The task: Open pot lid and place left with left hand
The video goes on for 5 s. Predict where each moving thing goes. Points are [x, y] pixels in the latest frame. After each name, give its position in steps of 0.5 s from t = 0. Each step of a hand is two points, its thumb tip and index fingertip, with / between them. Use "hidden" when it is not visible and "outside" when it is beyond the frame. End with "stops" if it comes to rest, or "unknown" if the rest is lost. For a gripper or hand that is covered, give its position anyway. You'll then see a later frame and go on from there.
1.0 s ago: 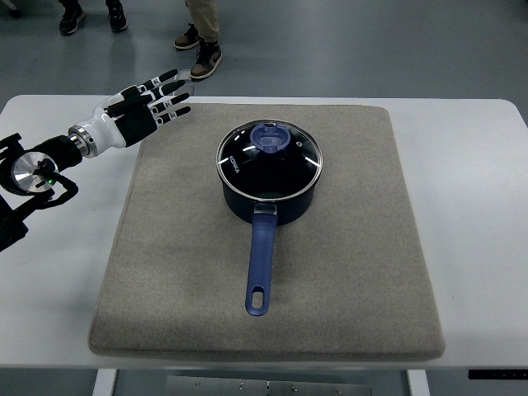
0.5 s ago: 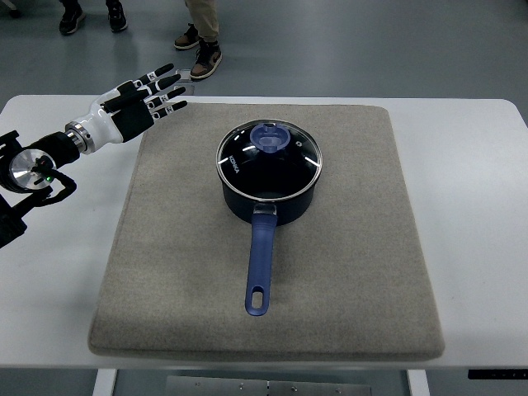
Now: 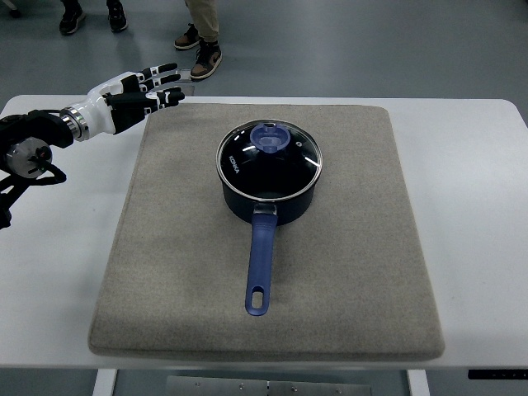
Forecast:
glass pot lid with blue knob: [269, 159] [269, 159] [269, 159] [269, 159] [269, 159] [269, 159] [269, 159] [268, 156] [259, 141] [219, 118] [178, 136]
white and black robot hand: [183, 96]/[177, 66] [192, 112]/[201, 59] [216, 118]/[248, 53] [240, 134]/[290, 77] [254, 157]/[311, 112] [254, 157]/[302, 125] [257, 154]/[293, 135] [258, 151]/[291, 130] [248, 136]/[279, 115] [204, 114]/[230, 89] [164, 132]/[189, 109]

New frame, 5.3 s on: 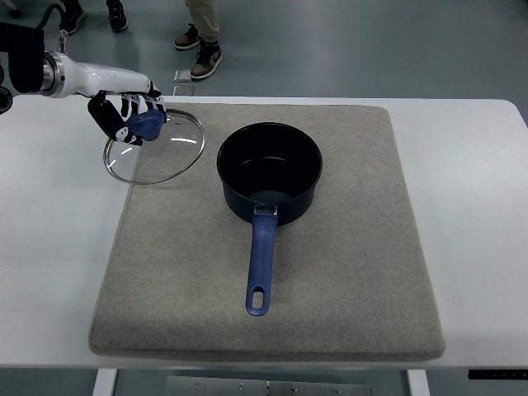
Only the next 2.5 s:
glass pot lid with blue knob: [154, 146] [160, 163] [169, 165] [173, 170] stops
white and black robot hand: [141, 143]/[165, 120] [149, 160]/[170, 138] [158, 163]/[180, 140] [165, 160]/[188, 128] [173, 112]/[179, 68] [177, 83]/[173, 32]

